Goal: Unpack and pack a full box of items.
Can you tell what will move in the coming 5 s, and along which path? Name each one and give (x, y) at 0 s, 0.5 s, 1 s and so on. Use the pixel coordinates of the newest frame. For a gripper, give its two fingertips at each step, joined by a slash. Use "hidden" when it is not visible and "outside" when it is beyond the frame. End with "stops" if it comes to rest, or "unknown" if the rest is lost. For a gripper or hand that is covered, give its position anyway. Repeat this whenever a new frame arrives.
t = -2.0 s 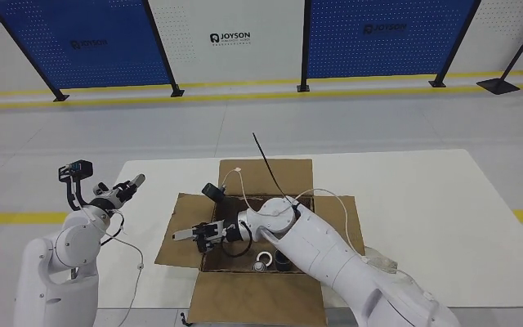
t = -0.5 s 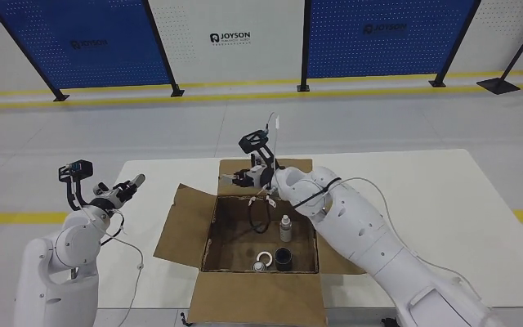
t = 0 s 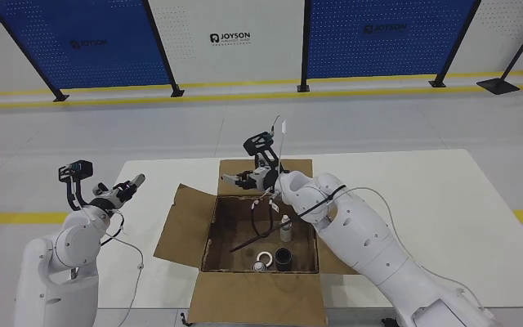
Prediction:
white plastic bottle: (285, 229) (285, 229) (285, 229) hidden hidden hidden (279, 235) (276, 231) (268, 229) (261, 230) (262, 229)
left gripper: (101, 185)/(143, 176) (101, 185)/(143, 176) (101, 185)/(143, 176) (101, 185)/(143, 176) (101, 185)/(143, 176) (101, 185)/(143, 176) (101, 185)/(143, 176) (108, 183)/(151, 177) (121, 184)/(163, 182) (126, 185)/(168, 185) (126, 185)/(168, 185)
right gripper: (223, 177)/(253, 173) (264, 189)/(294, 184) (276, 211)/(306, 203) (261, 231)/(290, 222) (261, 237)/(290, 229) (262, 238)/(290, 230) (262, 237)/(288, 229) (264, 232)/(283, 226) (259, 230)/(273, 224) (253, 231)/(264, 223) (257, 231)/(267, 220)

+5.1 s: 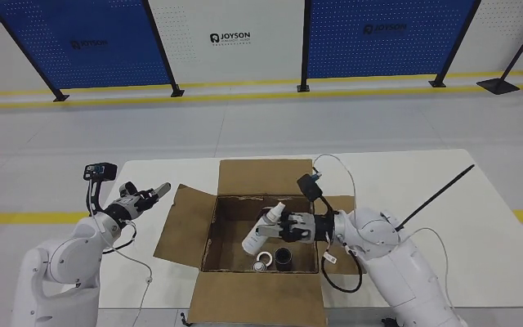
white plastic bottle: (262, 229) (302, 181) (325, 159) (406, 190) (387, 226) (380, 225) (377, 225) (377, 225) hidden hidden hidden
right gripper: (257, 231)/(267, 219) (295, 179)/(309, 169) (317, 156)/(333, 149) (397, 182)/(413, 181) (377, 216)/(393, 215) (371, 218)/(388, 216) (367, 210)/(399, 209) (370, 193)/(411, 193) (329, 204)/(366, 197) (295, 223)/(324, 207) (285, 235)/(307, 212)

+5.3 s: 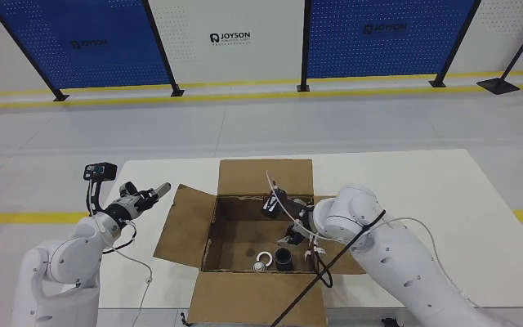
dark cylindrical cup: (283, 259) (283, 259) (283, 259) (283, 259) (283, 259) (283, 259) (281, 259) (270, 244) (255, 238) (244, 235) (256, 206)
right gripper: (279, 243)/(297, 214) (276, 246)/(293, 217) (276, 253)/(286, 221) (278, 259)/(281, 228) (278, 261)/(281, 236) (278, 262)/(281, 245) (277, 262)/(280, 252) (267, 246)/(271, 235) (254, 239)/(257, 227) (248, 234)/(248, 221) (260, 207)/(262, 195)

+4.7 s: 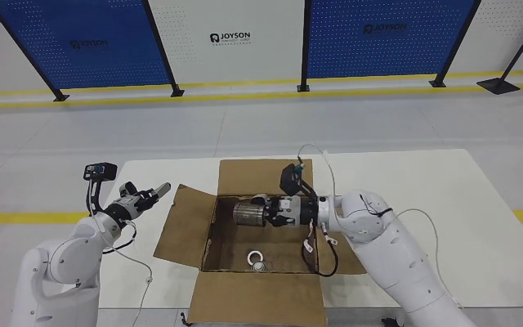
dark cylindrical cup: (249, 214) (261, 201) (333, 146) (369, 159) (377, 178) (392, 205) (390, 225) (386, 246) (376, 267) (375, 274) (375, 275)
right gripper: (253, 213)/(254, 201) (265, 204)/(267, 190) (335, 150)/(343, 141) (370, 164)/(379, 155) (379, 182)/(387, 172) (393, 208)/(399, 197) (390, 228)/(397, 216) (386, 248)/(392, 237) (376, 269)/(381, 257) (374, 274)/(381, 262) (373, 269)/(383, 256)

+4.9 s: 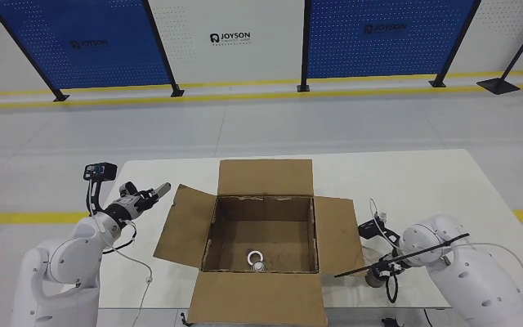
right gripper: (373, 273)/(382, 260) (373, 253)/(390, 238) (361, 237)/(385, 222) (306, 242)/(331, 228) (291, 250)/(316, 234) (279, 251)/(304, 231) (252, 252)/(275, 221) (250, 255)/(273, 224) (250, 257)/(269, 227) (252, 258)/(265, 231) (253, 259)/(261, 235)

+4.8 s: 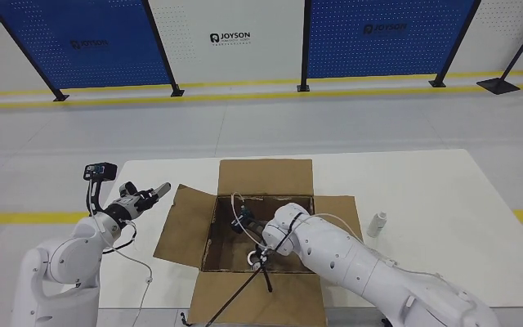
white tape roll: (255, 258) (255, 260) (255, 260) (255, 260) (255, 260) (255, 261) (254, 260) (252, 258) (244, 244) (229, 230) (224, 240)
right gripper: (253, 258)/(262, 234) (252, 261)/(260, 238) (251, 262)/(258, 242) (252, 263)/(256, 248) (252, 263)/(256, 252) (252, 263)/(256, 255) (251, 261)/(254, 254) (249, 259)/(253, 252) (243, 246)/(246, 238) (228, 232)/(231, 224) (224, 239)/(227, 231)

